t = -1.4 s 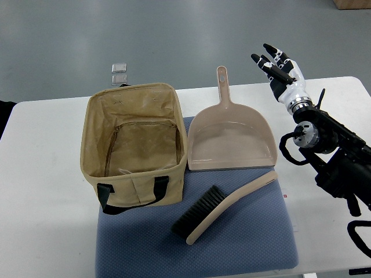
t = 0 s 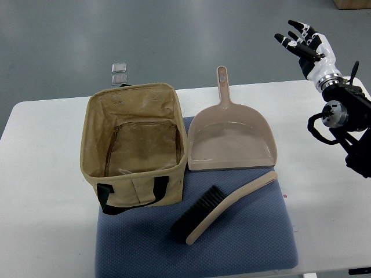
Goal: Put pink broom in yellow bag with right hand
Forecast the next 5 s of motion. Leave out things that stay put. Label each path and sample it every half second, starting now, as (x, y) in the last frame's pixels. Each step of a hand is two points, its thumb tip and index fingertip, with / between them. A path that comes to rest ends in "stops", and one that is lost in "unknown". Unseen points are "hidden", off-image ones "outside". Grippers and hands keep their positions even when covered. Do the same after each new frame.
pink hand broom with black bristles: (218, 208) (218, 208) (218, 208) (218, 208) (218, 208) (218, 208) (218, 208) (217, 208) (219, 207) (238, 175) (257, 134)
white and black robot hand: (276, 36)/(289, 22) (270, 87)/(267, 72) (265, 138)/(244, 123) (262, 161)/(238, 146) (260, 177)/(236, 163) (257, 193)/(235, 180) (252, 195)/(234, 185) (249, 189)/(235, 184) (251, 186)/(238, 182) (271, 156)/(260, 150) (294, 121)/(283, 115)

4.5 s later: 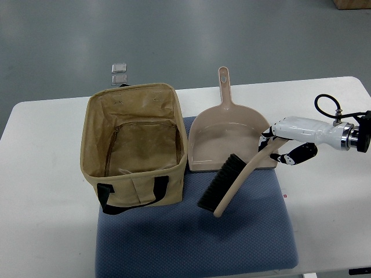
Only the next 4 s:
pink hand broom with black bristles: (238, 175) (257, 135) (218, 131) (178, 127) (139, 123) (144, 133) (147, 140) stops
white and black robot hand: (271, 156)/(260, 151) (294, 121)/(283, 115) (253, 112)/(242, 106) (211, 104)/(200, 98) (170, 95)/(158, 90) (181, 78)/(165, 63) (207, 52)/(198, 27) (257, 28)/(267, 8) (264, 39)/(275, 26)

